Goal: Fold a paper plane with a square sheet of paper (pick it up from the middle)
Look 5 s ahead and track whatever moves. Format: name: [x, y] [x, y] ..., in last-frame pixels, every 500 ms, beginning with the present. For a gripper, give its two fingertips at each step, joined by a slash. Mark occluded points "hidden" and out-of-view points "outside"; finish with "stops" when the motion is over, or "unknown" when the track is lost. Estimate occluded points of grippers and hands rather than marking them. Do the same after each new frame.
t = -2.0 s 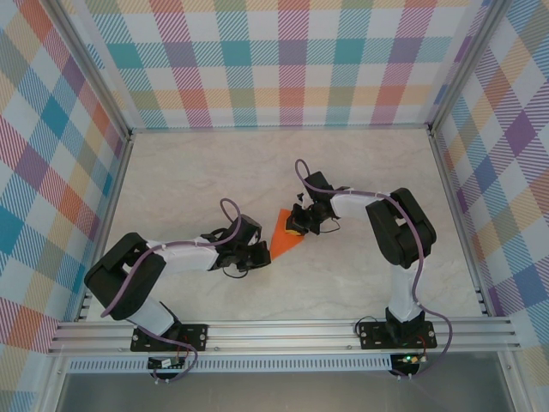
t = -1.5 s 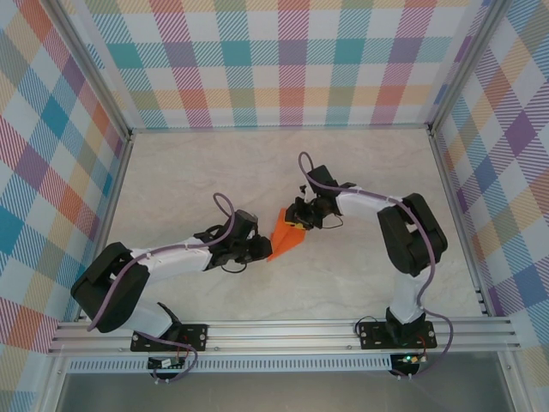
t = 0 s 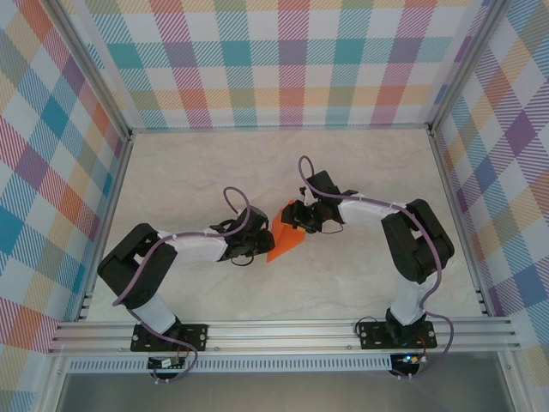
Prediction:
orange folded paper: [287, 230] [287, 229] [314, 206] [302, 203] [284, 221] [276, 231] [274, 234] [272, 233] [270, 231] [262, 211] [256, 203]
robot's left gripper: [265, 244]/[271, 243] [264, 243]/[271, 242] [220, 224]/[237, 215] [192, 226]/[211, 213] [174, 231]/[195, 216] [180, 233]/[201, 218] [203, 248]/[220, 234] [210, 247]/[227, 234] [213, 247]/[230, 234] [227, 244]/[242, 232] [241, 221]/[248, 213]
robot's right gripper: [282, 222]/[293, 227] [282, 227]/[283, 227] [304, 203]/[304, 203] [300, 207]/[301, 206] [274, 229]/[280, 225] [252, 233]/[268, 225] [283, 238]/[297, 232] [288, 241]/[302, 233] [288, 239]/[292, 236] [276, 227]/[277, 227] [268, 214]/[268, 215]

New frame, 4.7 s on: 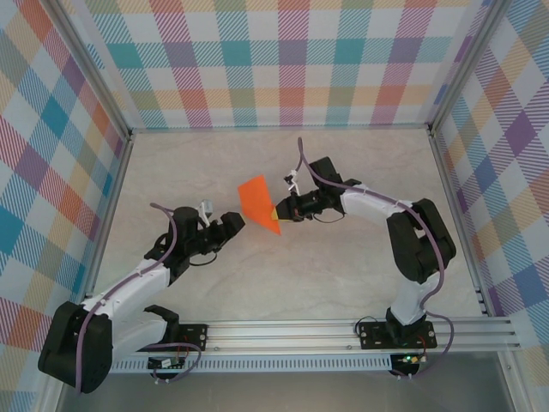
orange folded paper: [258, 203] [255, 202] [253, 206] [251, 219] [247, 231] [244, 236] [250, 230] [254, 231] stops
robot's left gripper: [233, 233]/[246, 222] [245, 217]/[249, 211] [251, 214]/[251, 213] [251, 226]/[251, 226] [241, 242]/[242, 242] [239, 246]/[239, 246] [249, 237]/[249, 237] [253, 239]/[253, 239] stops
robot's right gripper: [272, 219]/[273, 219] [267, 215]/[268, 215] [267, 217]/[267, 218] [273, 224]/[283, 228] [267, 239]/[280, 233] [258, 251]/[267, 243] [259, 244]/[265, 241] [265, 243]/[269, 242] [268, 243]/[271, 242] [266, 244]/[275, 239] [256, 252]/[264, 242]

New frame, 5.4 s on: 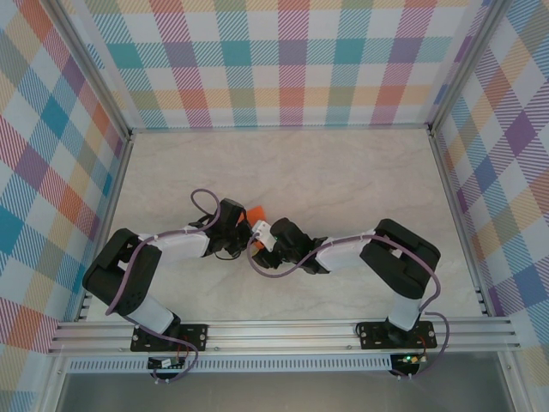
robot's left gripper: [254, 239]/[254, 239] [253, 240]/[253, 240] [253, 239]/[253, 238] [253, 239]/[253, 238] [250, 238]/[252, 237] [236, 235]/[244, 227] [236, 237]/[245, 229] [243, 234]/[248, 229] [248, 234]/[252, 231] stops
robot's right gripper: [254, 255]/[261, 244] [254, 249]/[260, 242] [260, 252]/[265, 246] [256, 249]/[260, 244] [256, 248]/[257, 247] [257, 249]/[258, 248] [259, 245]/[260, 245] [263, 241]/[263, 241] stops

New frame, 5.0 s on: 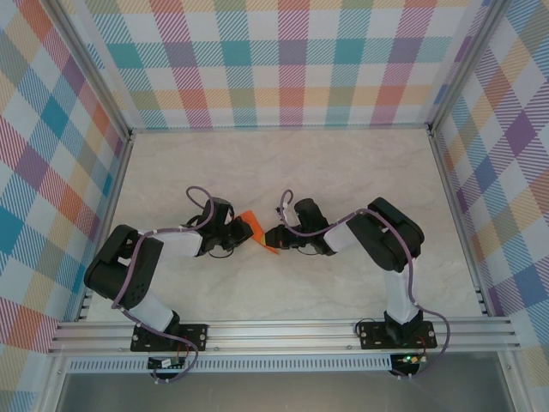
robot's left gripper: [250, 234]/[251, 233] [251, 234]/[252, 233] [253, 233]/[254, 232] [253, 233]/[254, 232] [253, 233]/[254, 233] [253, 233]/[255, 232] [253, 229]/[259, 225] [257, 229]/[262, 226] [261, 233]/[265, 231] stops
robot's right gripper: [263, 241]/[263, 241] [263, 242]/[263, 242] [262, 241]/[263, 241] [266, 243]/[270, 244] [267, 245]/[271, 246] [269, 247]/[270, 248] stops

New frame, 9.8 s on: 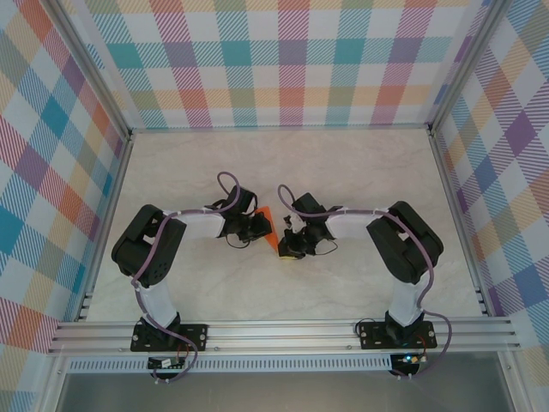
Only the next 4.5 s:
robot's left gripper: [267, 233]/[269, 232] [267, 233]/[269, 232] [267, 232]/[270, 231] [264, 222]/[271, 220] [260, 232]/[266, 231] [263, 230]/[268, 230] [264, 230]/[268, 229] stops

